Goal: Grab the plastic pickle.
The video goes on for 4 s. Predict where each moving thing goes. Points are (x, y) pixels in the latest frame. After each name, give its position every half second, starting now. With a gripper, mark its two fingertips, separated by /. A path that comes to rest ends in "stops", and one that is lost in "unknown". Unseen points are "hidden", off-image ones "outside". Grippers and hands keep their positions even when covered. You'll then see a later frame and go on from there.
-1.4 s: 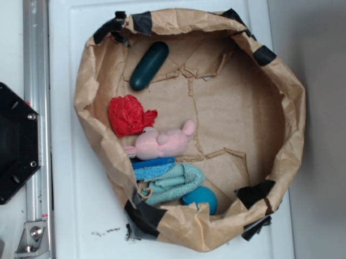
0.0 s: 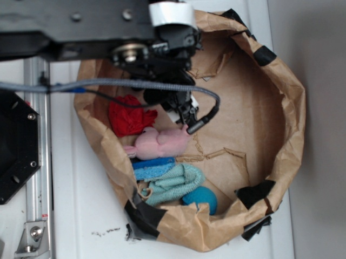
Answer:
red crumpled paper: (130, 115) (134, 111) (133, 113) (130, 115) (130, 114) (130, 110) stops
light teal cloth: (173, 185) (177, 177) (176, 181) (175, 188) (175, 189) stops
blue ball: (200, 202) (208, 197) (214, 195) (213, 199) (214, 201) stops
black robot gripper: (176, 118)/(146, 54) (168, 117)/(142, 58) (174, 125)/(154, 67) (179, 149)/(155, 63) (181, 140)/(157, 61) (166, 111)/(142, 48) (162, 104)/(141, 48) (161, 103)/(143, 50) (161, 101)/(144, 51)

